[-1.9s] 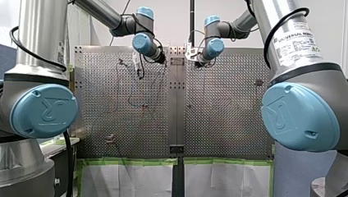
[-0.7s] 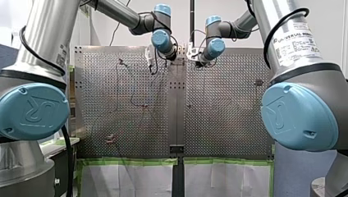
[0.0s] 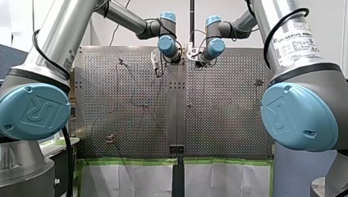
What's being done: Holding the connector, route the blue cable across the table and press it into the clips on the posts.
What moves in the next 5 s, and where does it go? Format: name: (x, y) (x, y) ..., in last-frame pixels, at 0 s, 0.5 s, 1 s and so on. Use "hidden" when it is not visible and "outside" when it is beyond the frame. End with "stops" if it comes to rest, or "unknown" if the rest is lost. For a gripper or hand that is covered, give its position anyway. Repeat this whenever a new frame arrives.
thin blue cable with connector: (141, 90) (141, 90) (141, 90) (142, 90) (143, 90) (143, 91) (143, 93) (144, 94) stops
robot's left gripper: (178, 58) (177, 60) (176, 60) (177, 64) (177, 73) (176, 84) (176, 101) (178, 109) (179, 115) (180, 113) (182, 104)
robot's right gripper: (197, 64) (197, 64) (197, 64) (196, 65) (197, 76) (198, 86) (199, 92) (201, 99) (202, 103) (204, 104) (205, 104)

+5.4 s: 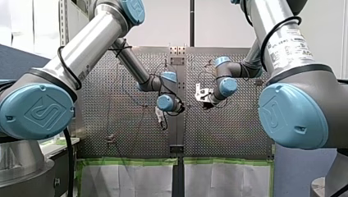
robot's left gripper: (183, 107) (181, 106) (180, 107) (179, 107) (178, 109) (183, 109) (193, 109) (183, 107) (178, 107) (180, 100) (177, 100)
robot's right gripper: (205, 106) (207, 107) (210, 105) (213, 104) (213, 103) (215, 106) (217, 106) (218, 106) (215, 105) (210, 107) (206, 107)

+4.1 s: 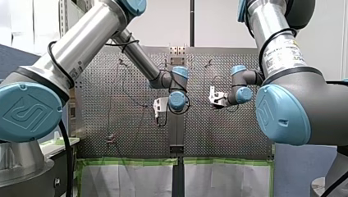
robot's right gripper: (214, 105) (209, 107) (206, 107) (206, 107) (210, 108) (213, 108) (215, 107) stops

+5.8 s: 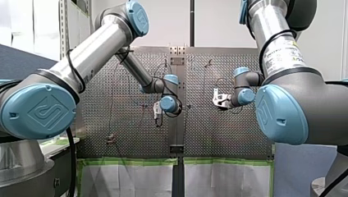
robot's left gripper: (179, 109) (181, 110) (183, 107) (185, 104) (198, 103) (200, 110) (203, 107) (202, 103) (203, 102) (201, 103) (202, 94)
robot's right gripper: (219, 107) (220, 106) (220, 106) (220, 106) (222, 106) (224, 107) (224, 107) (223, 107) (224, 107) (224, 105) (222, 86)

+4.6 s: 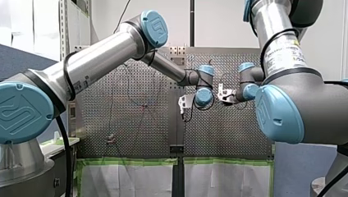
thin blue cable with connector: (151, 94) (152, 92) (152, 90) (153, 89) stops
robot's left gripper: (201, 103) (203, 92) (206, 86) (213, 85) (213, 78) (210, 76) (205, 74) (201, 71) (200, 67) (200, 68) (200, 72)
robot's right gripper: (224, 102) (222, 84) (223, 76) (222, 71) (224, 62) (223, 62) stops

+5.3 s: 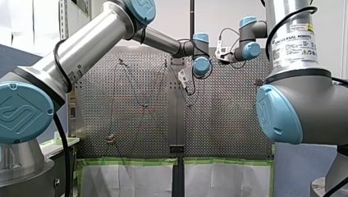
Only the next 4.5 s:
robot's left gripper: (200, 72) (206, 61) (198, 52) (200, 39) (199, 46) (202, 73) (199, 98) (186, 113) (173, 118) (165, 125)

